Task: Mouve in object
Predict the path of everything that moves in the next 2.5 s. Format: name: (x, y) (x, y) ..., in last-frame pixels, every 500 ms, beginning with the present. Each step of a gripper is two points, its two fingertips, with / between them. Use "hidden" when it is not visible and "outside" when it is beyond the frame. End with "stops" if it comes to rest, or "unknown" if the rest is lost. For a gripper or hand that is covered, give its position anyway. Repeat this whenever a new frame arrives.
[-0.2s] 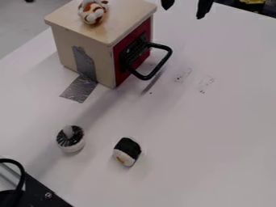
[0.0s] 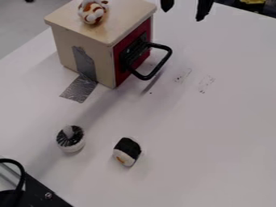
toy sushi roll: (127, 152) (127, 152) (127, 152) (126, 151) (137, 130) (163, 91)
black robot gripper: (166, 12)/(198, 21) (143, 63)/(175, 78) (121, 113)/(151, 135) (108, 142)/(138, 164) (118, 133)/(146, 149) (147, 96)/(170, 108)

